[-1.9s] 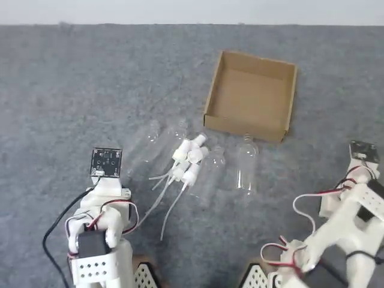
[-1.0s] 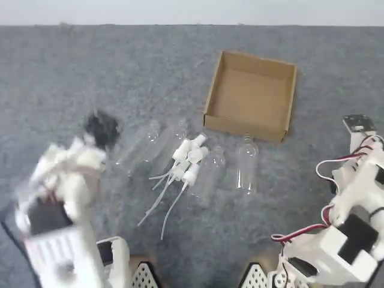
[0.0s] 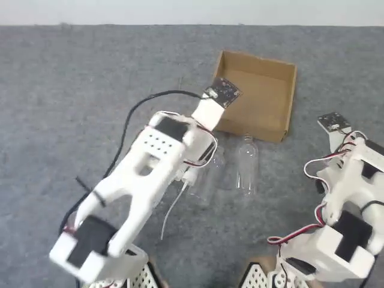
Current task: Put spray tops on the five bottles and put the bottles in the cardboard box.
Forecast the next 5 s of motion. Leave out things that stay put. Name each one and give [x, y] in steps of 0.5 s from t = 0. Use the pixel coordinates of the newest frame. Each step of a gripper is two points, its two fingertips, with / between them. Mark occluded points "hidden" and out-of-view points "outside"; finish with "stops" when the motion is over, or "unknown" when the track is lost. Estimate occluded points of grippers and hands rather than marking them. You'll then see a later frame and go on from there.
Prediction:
white spray top with tube: hidden hidden [174, 164] [172, 167] [171, 167] [169, 169] [168, 165] [150, 166] [128, 175] [125, 178] [125, 178]
left gripper: [182, 148]/[196, 158] [182, 152]/[197, 161] [177, 145]/[193, 153] [175, 148]/[191, 156] [172, 149]/[188, 156] [171, 153]/[184, 159] [171, 150]/[181, 155] [151, 151]/[160, 154] [124, 160]/[134, 162] [120, 165]/[130, 166] [120, 165]/[130, 166]
right gripper: [319, 179]/[337, 171] [319, 179]/[337, 171] [318, 180]/[336, 172] [317, 182]/[335, 174] [316, 184]/[334, 175] [316, 184]/[334, 175] [316, 184]/[334, 175] [316, 183]/[334, 175] [318, 180]/[336, 172] [322, 171]/[340, 161] [314, 178]/[331, 168]

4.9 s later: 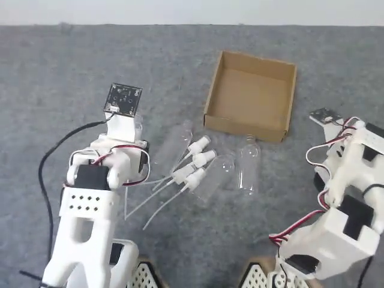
clear plastic bottle: hidden hidden [292, 167] hidden hidden [158, 166] [156, 165] [156, 164] [158, 163] [161, 157] [160, 155]
white spray top with tube: [125, 178] [125, 178] [125, 178] [115, 152] [98, 108] [77, 94] [80, 88] [112, 94] [135, 113] [135, 114] [150, 132]
left gripper: [120, 165]/[130, 166] [120, 165]/[130, 166] [120, 165]/[130, 166] [107, 138]/[121, 137] [85, 94]/[107, 89] [57, 78]/[83, 72] [60, 72]/[86, 65] [98, 81]/[120, 75] [123, 100]/[143, 97] [122, 103]/[143, 100] [112, 90]/[140, 90]
right gripper: [317, 179]/[334, 169] [301, 175]/[320, 164] [285, 171]/[306, 160] [243, 169]/[264, 155] [184, 168]/[204, 148] [149, 171]/[169, 149] [141, 171]/[161, 147] [140, 171]/[160, 146] [143, 175]/[163, 146] [144, 164]/[164, 139] [142, 159]/[166, 138]

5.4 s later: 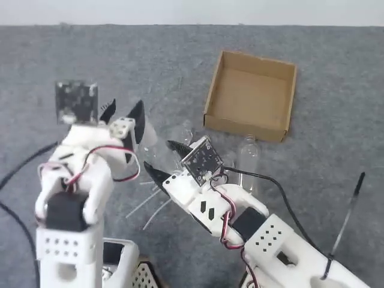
clear plastic bottle: [161, 157] [168, 138] [174, 118] [163, 114] [180, 119] [226, 64] [231, 60] [235, 59] [236, 62] [239, 62] [240, 63]
white spray top with tube: [151, 136] [157, 111] [163, 86] [149, 77] [176, 91] [228, 41] [234, 39] [237, 39] [238, 41] [242, 41] [242, 42]
left gripper: [115, 99]/[142, 100] [126, 111]/[158, 117] [138, 123]/[174, 134] [149, 128]/[181, 148] [149, 129]/[183, 148] [150, 137]/[173, 143] [150, 138]/[162, 141] [150, 139]/[156, 140] stops
right gripper: [143, 161]/[166, 141] [149, 139]/[174, 121] [155, 116]/[181, 101] [145, 112]/[172, 96] [160, 116]/[191, 102] [212, 56]/[236, 51] [219, 52]/[241, 49] [224, 53]/[245, 51] [226, 58]/[246, 56] [227, 59]/[249, 56] [227, 59]/[252, 57]

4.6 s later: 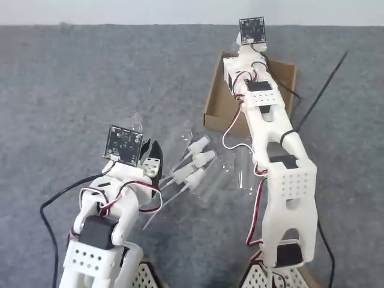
clear plastic bottle: [247, 166] [247, 166] [247, 166] [247, 166] [248, 166] [248, 166] [249, 167] [264, 177] [304, 186] [324, 187] [327, 187]
left gripper: [150, 139]/[156, 140] [150, 139]/[156, 140] [150, 139]/[156, 140] [150, 139]/[156, 140] [143, 137]/[148, 139] [143, 137]/[148, 139] [143, 137]/[148, 139] [143, 137]/[148, 139] [160, 140]/[166, 142] [186, 144]/[197, 151] [193, 144]/[203, 151]
right gripper: [227, 59]/[250, 56] [227, 59]/[252, 57] [227, 58]/[254, 56] [230, 42]/[257, 40] [242, 62]/[270, 60] [240, 112]/[266, 110] [238, 157]/[262, 154] [252, 174]/[272, 170] [293, 186]/[312, 180] [314, 189]/[332, 182] [317, 190]/[335, 182]

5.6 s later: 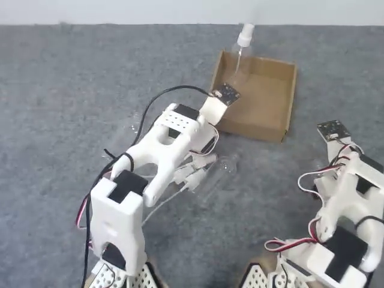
clear plastic bottle: [327, 187] [327, 186] [328, 185] hidden hidden hidden hidden [161, 163] [162, 162] [165, 161] [169, 166]
white spray top with tube: [191, 152] hidden hidden hidden hidden hidden hidden [100, 74] [110, 78] [120, 91] [145, 121]
left gripper: [195, 143]/[202, 148] [186, 128]/[194, 133] [150, 128]/[160, 132] [120, 158]/[130, 160] [121, 161]/[130, 163] [117, 141]/[128, 144] [102, 104]/[118, 104] [85, 64]/[106, 60] [91, 56]/[111, 50] [103, 70]/[122, 65] [133, 103]/[152, 100]
right gripper: [317, 190]/[335, 182] [317, 189]/[335, 182] [318, 183]/[336, 175] [317, 164]/[335, 156] [314, 172]/[331, 163] [295, 138]/[315, 129] [236, 144]/[255, 128] [167, 162]/[185, 138] [144, 166]/[161, 141] [147, 164]/[165, 140] [151, 173]/[168, 145]

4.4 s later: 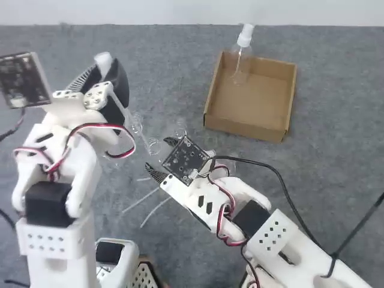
clear plastic bottle: [164, 160] [168, 165] [174, 161] [182, 154] [190, 150] [206, 127] [206, 125] stops
white spray top with tube: [115, 85] [140, 115] [162, 130] [175, 128] [184, 121] [205, 91] [203, 86] [202, 82] stops
left gripper: [97, 63]/[116, 58] [127, 96]/[146, 93] [136, 105]/[158, 106] [133, 109]/[157, 111] [132, 119]/[156, 121] [139, 132]/[165, 134] [150, 134]/[179, 140] [156, 136]/[187, 144] [156, 136]/[187, 144] [156, 136]/[187, 144] [161, 137]/[192, 148]
right gripper: [146, 163]/[164, 139] [151, 171]/[167, 144] [155, 162]/[175, 138] [161, 148]/[185, 130] [169, 141]/[195, 124] [187, 112]/[217, 98] [186, 108]/[216, 95] stops

